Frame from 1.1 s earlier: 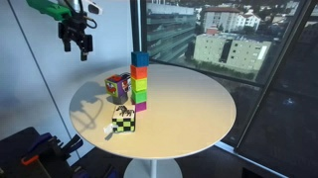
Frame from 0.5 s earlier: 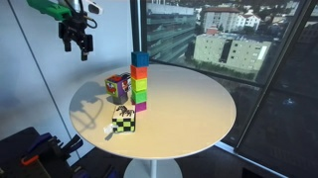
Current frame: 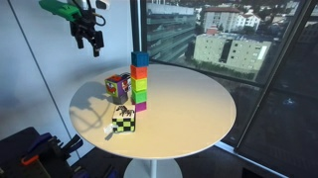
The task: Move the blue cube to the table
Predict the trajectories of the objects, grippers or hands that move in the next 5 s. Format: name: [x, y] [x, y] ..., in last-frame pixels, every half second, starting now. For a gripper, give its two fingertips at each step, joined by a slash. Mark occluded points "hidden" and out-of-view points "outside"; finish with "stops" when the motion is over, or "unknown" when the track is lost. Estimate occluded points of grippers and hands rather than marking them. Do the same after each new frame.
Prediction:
blue cube: [140, 59] [140, 59] [140, 59] [140, 59] [140, 59] [140, 59] [141, 59] [142, 59] [145, 58] [149, 56] [152, 59]
orange cube: [139, 72] [139, 72] [139, 72] [139, 72] [139, 72] [139, 72] [139, 71] [140, 71] [136, 78] [128, 91] [128, 92]
gripper: [96, 57]/[82, 49] [115, 49]/[100, 44] [130, 43]/[115, 42] [138, 40]/[124, 41] [143, 43]/[129, 44] [144, 48]/[130, 48] [144, 53]/[130, 52] [142, 58]/[134, 57] [145, 56]/[137, 55] [150, 54]/[143, 54] [152, 58]/[145, 57]

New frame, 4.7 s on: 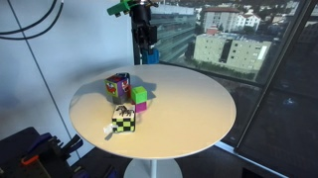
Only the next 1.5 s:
blue cube: [151, 56] [153, 61] [165, 107] [183, 127]
gripper: [151, 55]/[144, 54] [153, 60]/[146, 59] [158, 62]/[147, 60] [156, 60]/[144, 58]

